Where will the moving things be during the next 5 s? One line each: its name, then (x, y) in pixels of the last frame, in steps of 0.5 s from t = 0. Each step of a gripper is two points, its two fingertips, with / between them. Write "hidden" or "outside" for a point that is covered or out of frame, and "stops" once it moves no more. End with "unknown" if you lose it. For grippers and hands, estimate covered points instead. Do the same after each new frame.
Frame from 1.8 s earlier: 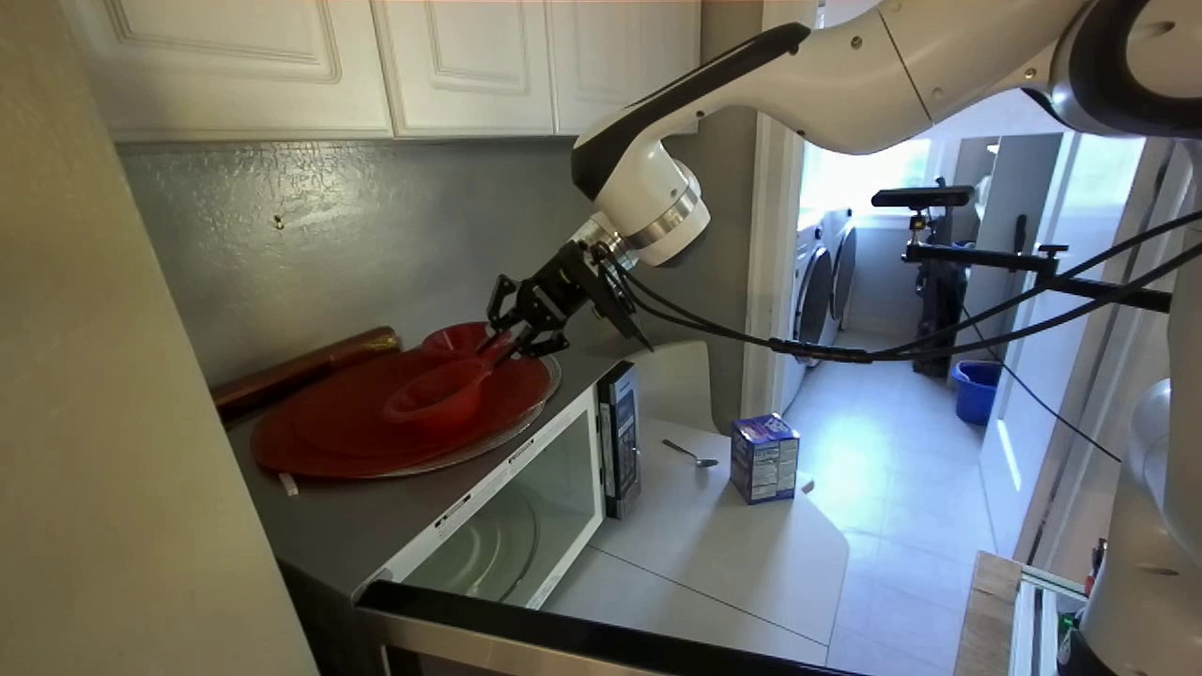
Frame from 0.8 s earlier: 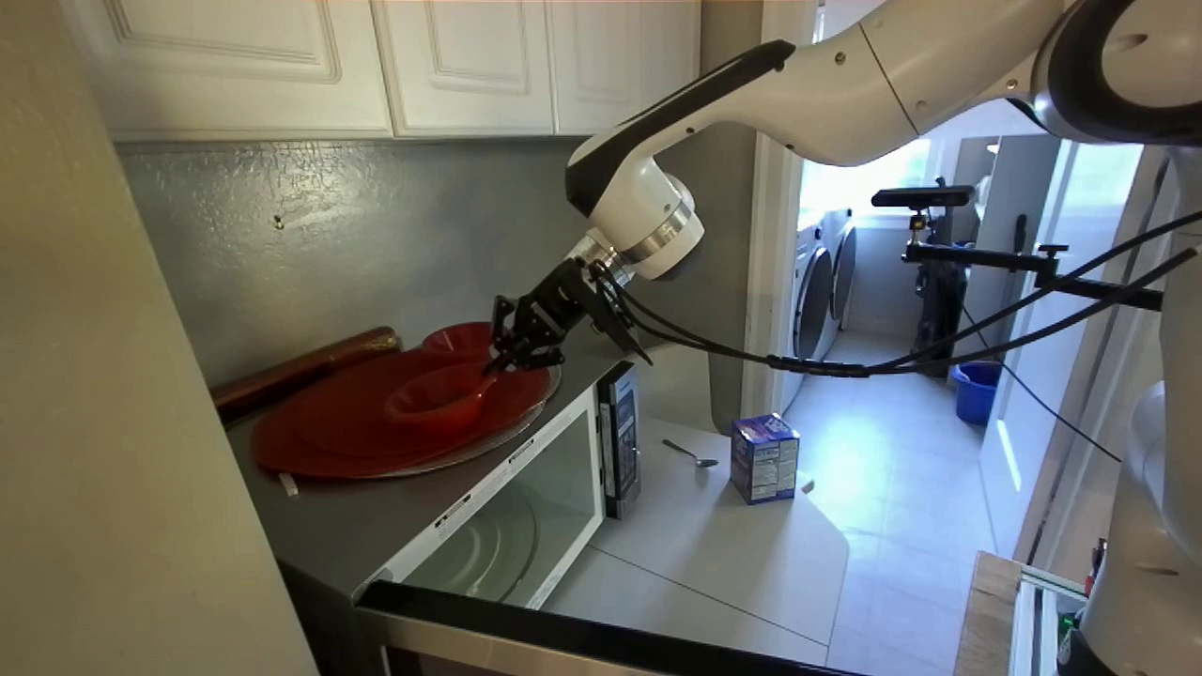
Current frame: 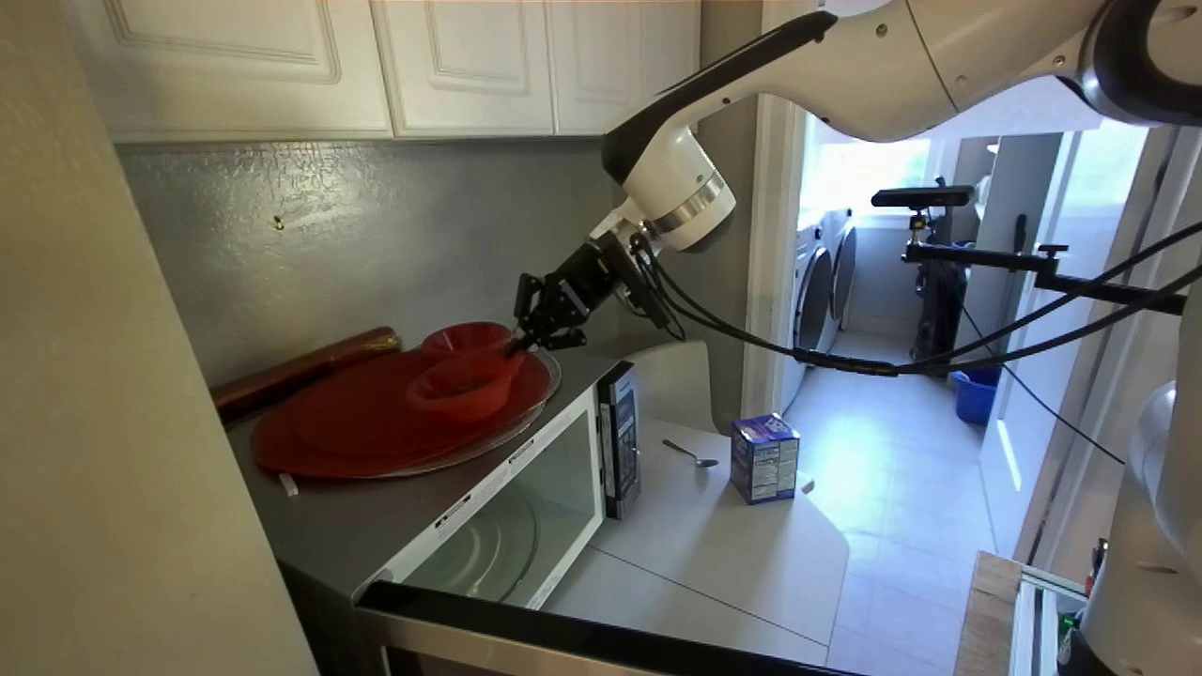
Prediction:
red bowl with food: (464, 385) (561, 392) (627, 424) (650, 436) (623, 448) (598, 475) (592, 492) (581, 500) (559, 504) (527, 503) (505, 509)
gripper: (512, 359)/(510, 358) (597, 357)/(596, 355) (654, 395)/(653, 394) (680, 398)/(679, 397) (660, 419)/(659, 417) (635, 459)/(633, 457) (636, 461)/(634, 459) (625, 477)/(624, 475) (604, 487)/(603, 485) (565, 491)/(564, 489) (549, 499)/(548, 497)

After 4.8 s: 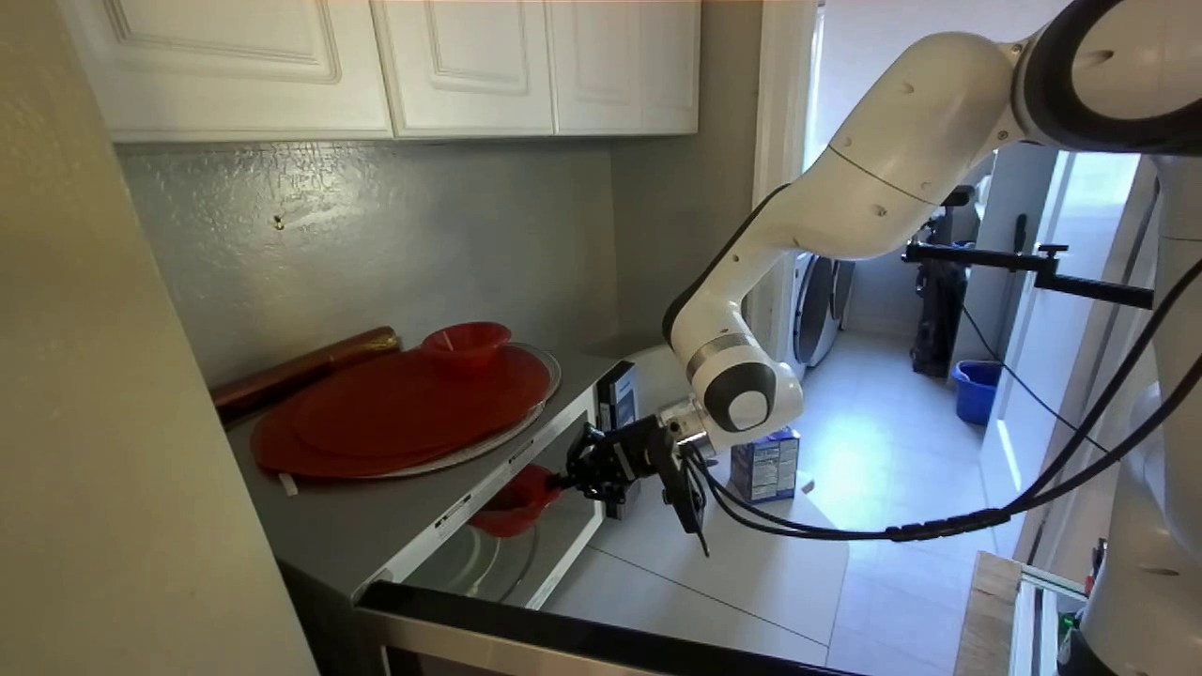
red bowl with food: (507, 501) (501, 519) (501, 533) (496, 529) (487, 511) (480, 510) (469, 536) (472, 518) (474, 519) (469, 533) (472, 533)
gripper: (550, 491)/(549, 489) (548, 510)/(547, 508) (546, 524)/(545, 522) (542, 520)/(541, 519) (526, 513)/(525, 511) (525, 499)/(524, 498) (510, 533)/(509, 531) (512, 511)/(511, 510) (515, 518)/(514, 516) (512, 541)/(502, 522) (529, 550)/(509, 510)

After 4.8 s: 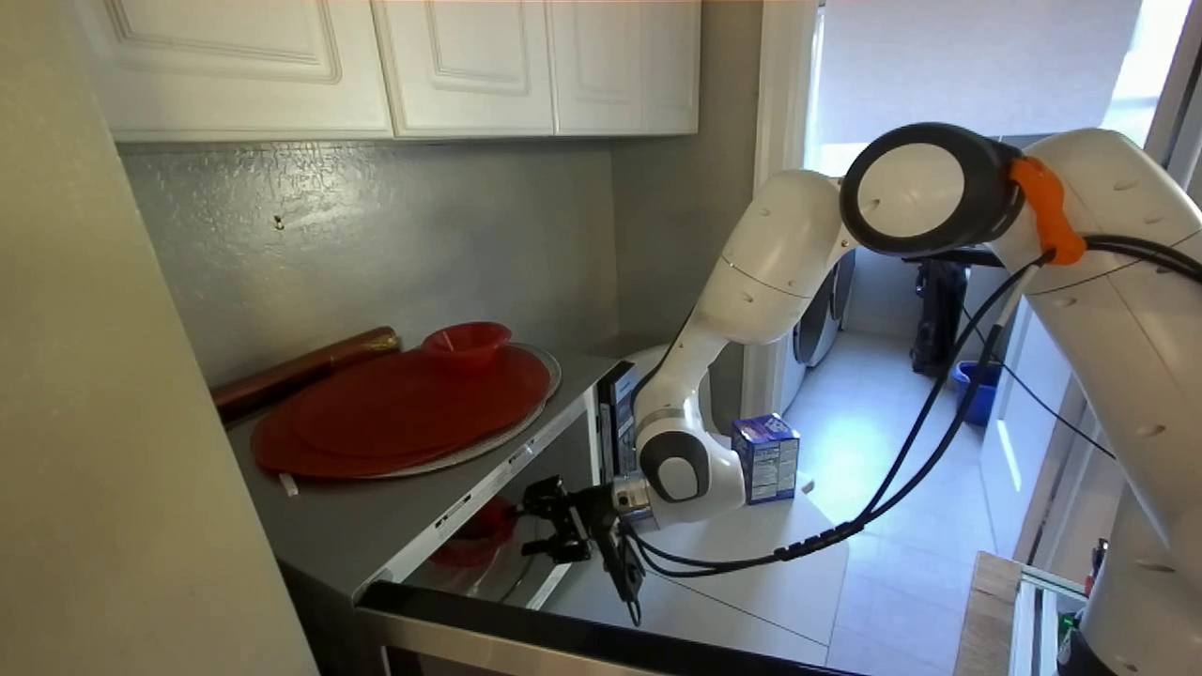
gripper: (524, 551)/(507, 519) (546, 555)/(523, 512) (582, 561)/(558, 518) (634, 553)/(604, 513) (691, 539)/(654, 505) (713, 486)/(685, 455) (710, 435)/(692, 406) (703, 412)/(695, 391) (707, 407)/(705, 393) (741, 400)/(767, 410) (777, 452)/(801, 467)

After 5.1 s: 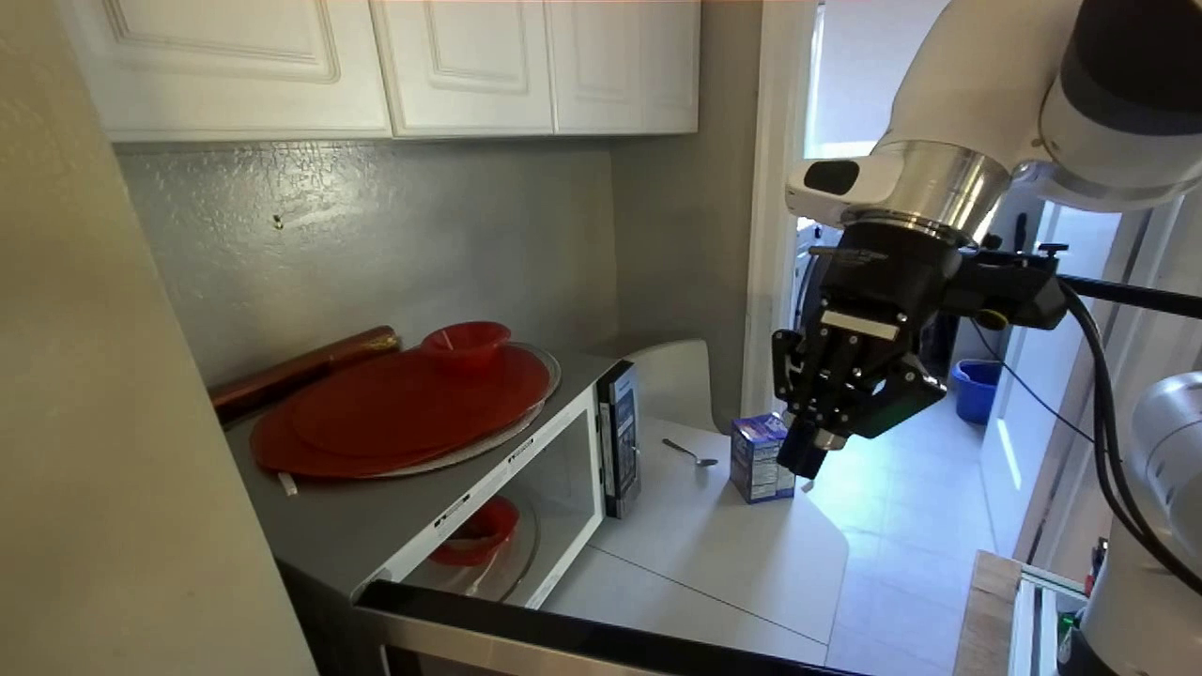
microwave door: (597, 657) (597, 657) (597, 657) (597, 657) (597, 657) (597, 657) (601, 657) (629, 652) (626, 632) (602, 608) (565, 580)
gripper: (787, 463)/(801, 472) (800, 485)/(801, 486) (834, 554)/(835, 555) (803, 605)/(804, 605) (772, 665)/(772, 666) outside outside outside (712, 605)/(713, 605) (692, 552)/(693, 552) (691, 526)/(691, 526)

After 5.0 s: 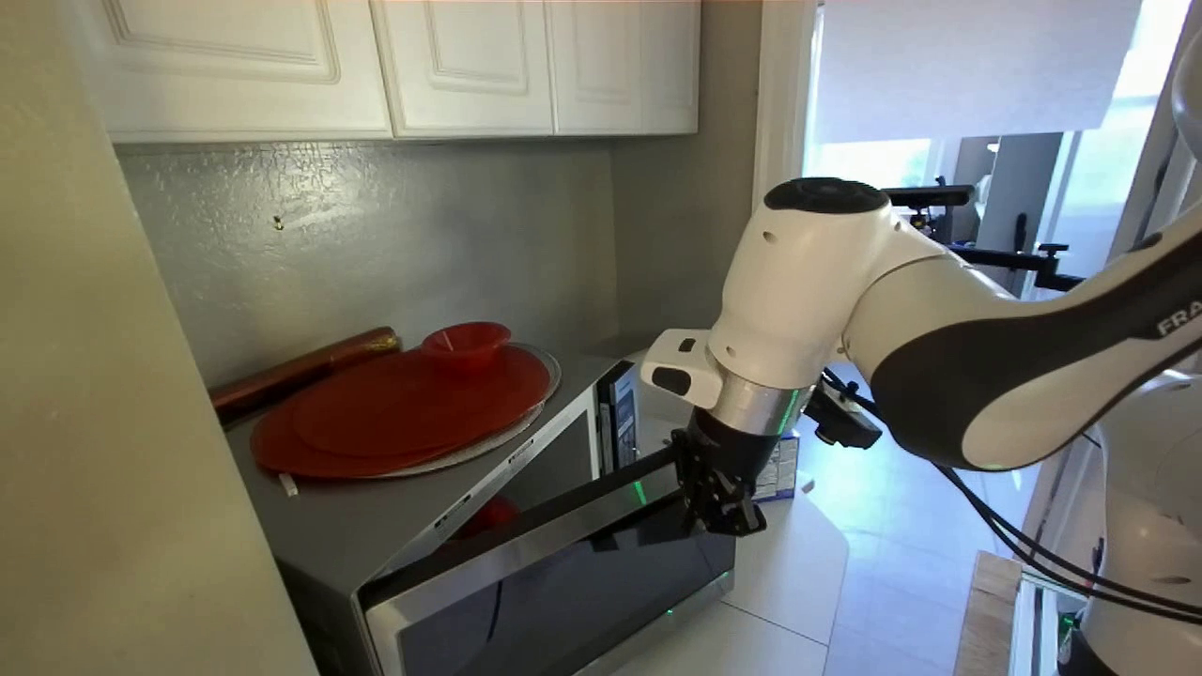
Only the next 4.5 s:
microwave door: (565, 580) (534, 555) (515, 545) (519, 548) (516, 547) stops
gripper: (691, 526)/(691, 526) (675, 484)/(675, 484) (611, 449)/(611, 449) (604, 449)/(604, 449) (606, 437)/(606, 437) (598, 433)/(598, 433) (600, 434)/(600, 435) (621, 452)/(621, 452) (650, 445)/(642, 457) (699, 379)/(677, 400)

